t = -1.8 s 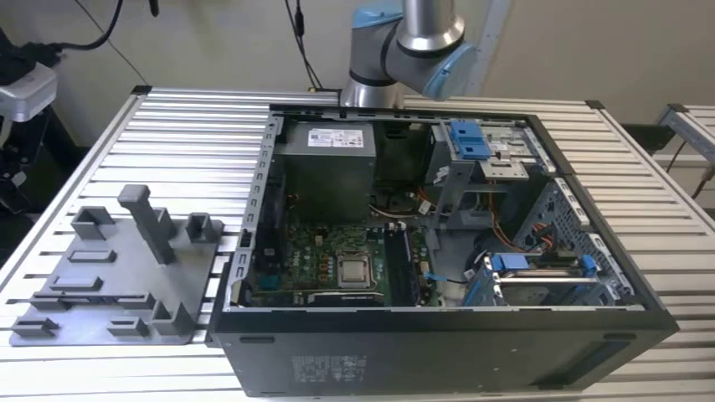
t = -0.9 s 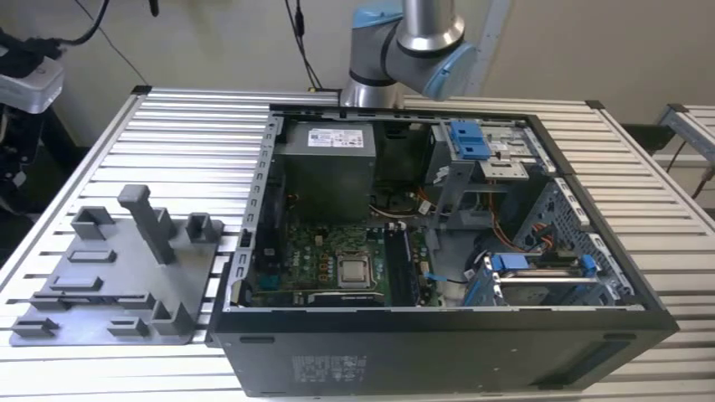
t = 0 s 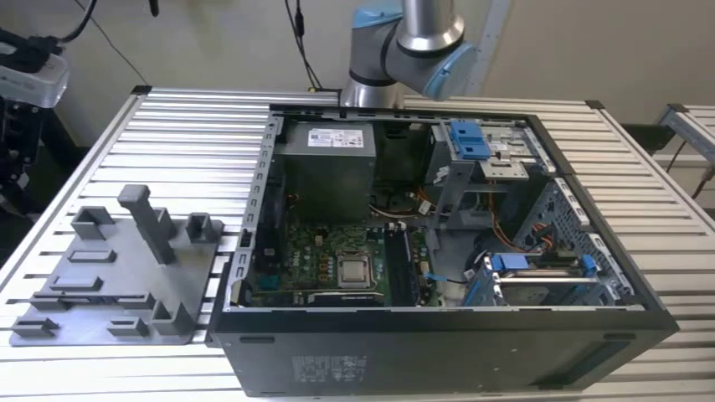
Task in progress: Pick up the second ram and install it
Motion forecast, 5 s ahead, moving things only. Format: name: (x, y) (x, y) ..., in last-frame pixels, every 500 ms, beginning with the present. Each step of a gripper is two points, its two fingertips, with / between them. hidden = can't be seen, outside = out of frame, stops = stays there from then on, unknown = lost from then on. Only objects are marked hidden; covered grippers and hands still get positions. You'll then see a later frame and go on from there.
gripper: (20, 217)/(20, 217) (23, 219)/(22, 219) (24, 221)/(24, 222) (25, 224)/(25, 224) (26, 224)/(25, 225) (28, 222)/(23, 228) (34, 214)/(16, 235) (36, 215)/(17, 236) (40, 218)/(23, 238) stops

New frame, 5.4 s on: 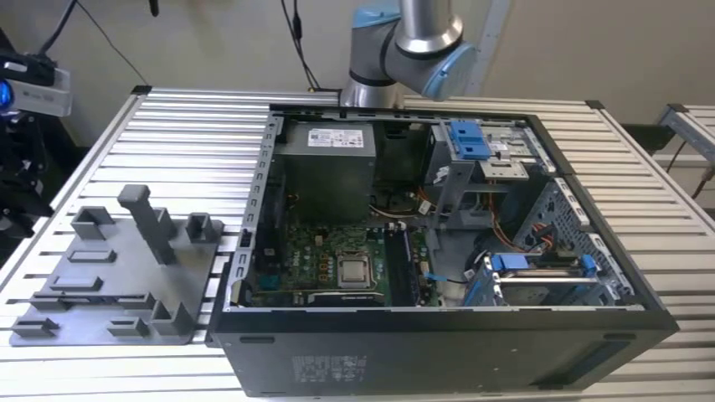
gripper: (38, 221)/(22, 241) (40, 225)/(25, 245) (42, 229)/(28, 250) (44, 233)/(31, 254) (47, 237)/(34, 258) (50, 242)/(38, 262) (52, 244)/(39, 265) (52, 246)/(40, 266) (54, 248)/(42, 268) stops

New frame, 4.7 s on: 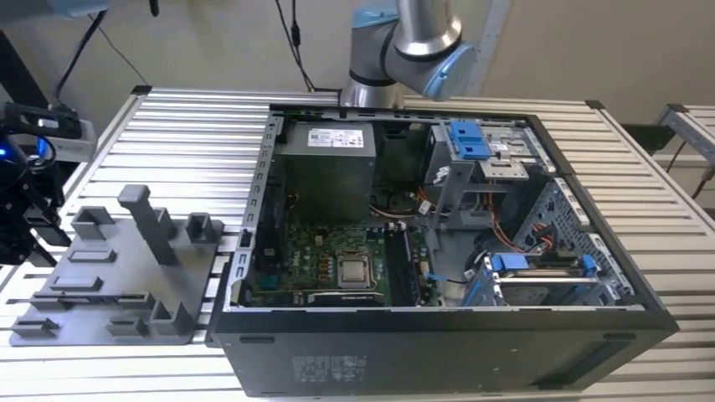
gripper: (57, 250)/(46, 271) (58, 251)/(46, 271) (60, 255)/(49, 275) (63, 260)/(52, 280) (63, 260)/(52, 280) (64, 262)/(53, 282) (66, 266)/(55, 286) (68, 269)/(58, 289) (71, 272)/(60, 292) (74, 274)/(64, 294) (78, 278)/(68, 298)

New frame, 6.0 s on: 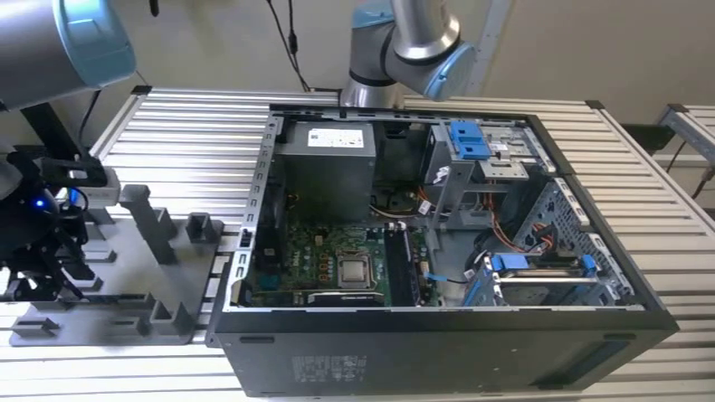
gripper: (82, 284)/(73, 304) (84, 286)/(76, 306) (88, 289)/(80, 308) (92, 290)/(84, 309) (93, 291)/(85, 311) (93, 293)/(85, 313) (94, 295)/(86, 314) (94, 295)/(86, 314) (93, 299)/(88, 310) stops

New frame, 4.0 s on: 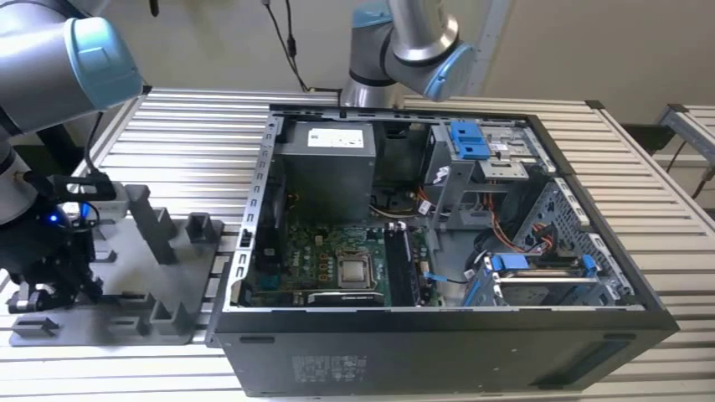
RAM stick: (92, 300) (92, 299) (92, 299) (92, 299) (92, 299) (90, 298) (88, 296) (85, 294) (83, 291) (81, 289) (79, 286)
gripper: (93, 299)/(88, 310) (91, 303)/(89, 306) (91, 303)/(90, 306) (91, 303)/(90, 306) (91, 303)/(90, 306) (90, 302)/(89, 305) (88, 300)/(87, 303) (86, 298)/(84, 301) (82, 294)/(81, 297) (79, 291)/(78, 294) (77, 289)/(76, 292)

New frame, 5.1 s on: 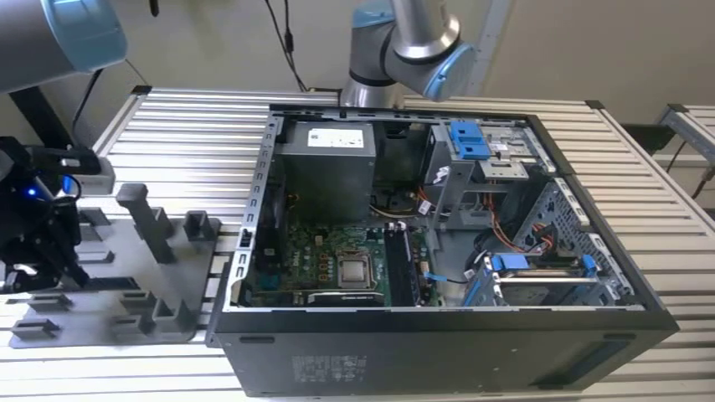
RAM stick: (79, 285) (76, 282) (74, 279) (73, 276) (71, 273) (70, 271) (68, 269) (67, 268) (65, 266) stops
gripper: (77, 289)/(75, 291) (74, 286)/(73, 289) (71, 283)/(70, 286) (68, 280)/(67, 283) (66, 277)/(64, 280) (63, 275)/(62, 278) (62, 273)/(60, 276) (60, 271)/(59, 274) (59, 270)/(57, 273) (57, 269)/(56, 272) (55, 266)/(53, 269)

